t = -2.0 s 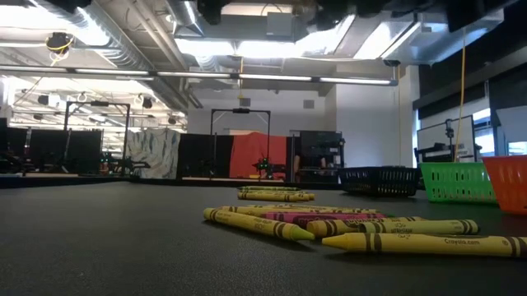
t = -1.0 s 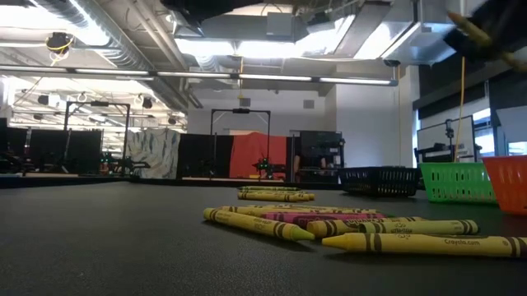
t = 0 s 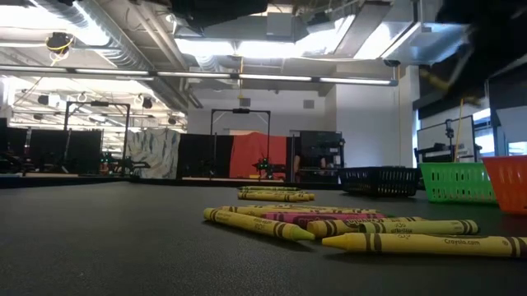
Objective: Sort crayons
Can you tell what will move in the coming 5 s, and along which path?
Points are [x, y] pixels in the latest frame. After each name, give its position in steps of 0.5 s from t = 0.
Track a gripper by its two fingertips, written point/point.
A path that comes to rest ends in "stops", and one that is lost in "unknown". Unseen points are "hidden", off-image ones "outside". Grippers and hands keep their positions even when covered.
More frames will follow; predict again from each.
yellow crayon: [450, 88] [385, 103] [380, 137] [375, 165] hidden hidden hidden hidden hidden hidden hidden
left gripper: [267, 8]/[261, 7] [267, 9]/[261, 7] [266, 12]/[261, 10] [266, 14]/[260, 12] [251, 51]/[244, 47] outside outside outside outside outside outside
right gripper: [445, 99]/[450, 93] [385, 109]/[388, 107] [380, 144]/[384, 142] [376, 173]/[381, 171] [355, 142]/[360, 141] [318, 77]/[322, 73] [294, 46]/[297, 40] [291, 44]/[295, 39] [291, 44]/[295, 39] [291, 44]/[295, 39] [297, 45]/[301, 39]

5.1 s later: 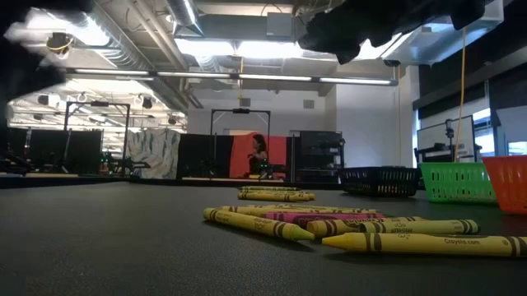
yellow-green crayon: hidden [184, 12] [274, 6] [296, 4] [316, 25] [371, 55] [453, 76] [519, 79] hidden hidden hidden
right gripper: [298, 45]/[303, 39] [301, 10]/[307, 7] outside outside [296, 19]/[303, 14] [351, 58]/[356, 53] [427, 83]/[433, 77] [482, 76]/[487, 70] outside outside [387, 75]/[392, 70]

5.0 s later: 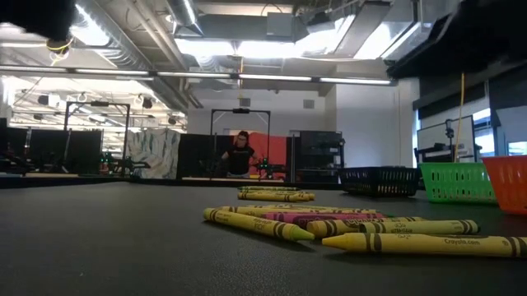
yellow-green crayon: hidden hidden hidden hidden hidden [26, 77] [189, 38] [282, 25] [317, 20] [335, 24] [418, 51]
left gripper: outside outside outside outside outside outside [249, 2]/[241, 1] [290, 2]/[283, 1] [313, 2]/[307, 1] [309, 4]/[303, 2] [316, 16]/[313, 9]
right gripper: [387, 75]/[392, 70] [375, 95]/[380, 98] [374, 99]/[378, 104] [374, 98]/[379, 103] [372, 99]/[376, 104] [369, 101]/[374, 106] [351, 75]/[355, 81] [323, 43]/[327, 40] [304, 19]/[308, 12] [315, 17]/[319, 13] [389, 44]/[394, 39]

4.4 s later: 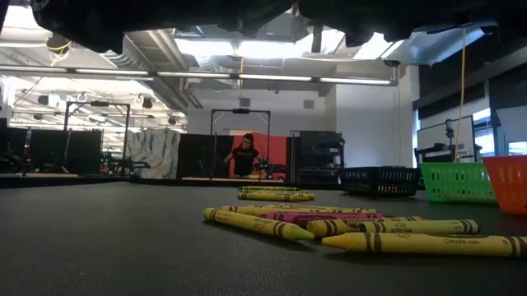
yellow-green crayon: [319, 19] [402, 45] [485, 72] hidden hidden hidden hidden hidden hidden hidden hidden
left gripper: [308, 2]/[301, 1] [315, 14]/[311, 8] [321, 26]/[321, 15] [321, 37]/[321, 26] [298, 47]/[297, 38] [222, 62]/[222, 44] outside outside outside outside [84, 86]/[81, 80]
right gripper: [300, 12]/[304, 7] [375, 39]/[379, 33] [449, 66]/[454, 59] outside outside outside [404, 53]/[408, 59] [392, 71]/[396, 77] [394, 72]/[397, 77] [394, 72]/[397, 77] [385, 105]/[393, 114]

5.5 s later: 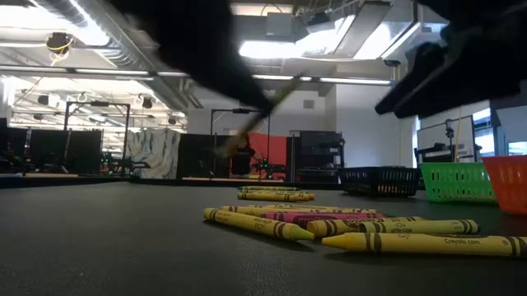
yellow-green crayon: [260, 116] [308, 74] [338, 52] [340, 59] [392, 52] [484, 85] hidden hidden hidden hidden hidden
left gripper: [268, 113]/[270, 105] [316, 64]/[315, 57] [340, 51]/[337, 45] [326, 92]/[327, 86] [318, 121]/[320, 115] [320, 121]/[321, 115] [321, 117]/[323, 112] [322, 116]/[323, 111] [313, 122]/[313, 117] [292, 137]/[290, 133] [271, 151]/[267, 149]
right gripper: [375, 109]/[398, 116] [349, 48]/[370, 57] [333, 20]/[349, 28] [332, 40]/[338, 46] [379, 65]/[384, 68] [470, 90]/[474, 87] [498, 91]/[503, 93] [503, 100]/[515, 108] [486, 114]/[504, 123] [444, 114]/[456, 121] [403, 115]/[407, 120]

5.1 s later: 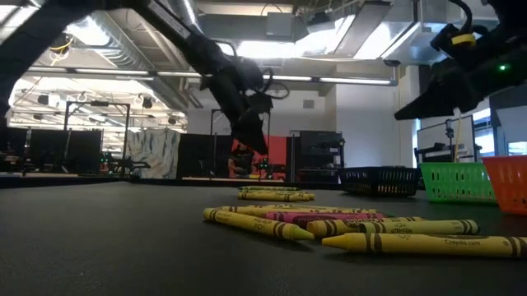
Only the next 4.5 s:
yellow crayon: [267, 188] [267, 188] [267, 188] [267, 188] [267, 188] [272, 166] [285, 129] [314, 73] [335, 34] [340, 29]
left gripper: [267, 154]/[262, 152] [257, 173]/[246, 172] [254, 181]/[248, 179] [251, 188]/[247, 186] [251, 188]/[248, 187] [258, 167]/[254, 166] [269, 136]/[266, 137] [300, 94]/[297, 92] [323, 66]/[321, 60] [329, 63]/[327, 57]
right gripper: [394, 115]/[398, 119] [395, 115]/[398, 120] [395, 115]/[398, 120] [395, 115]/[398, 121] [395, 115]/[399, 121] [395, 116]/[399, 122] [393, 113]/[397, 117] [372, 86]/[379, 81] [349, 58]/[358, 48] [332, 37]/[337, 30]

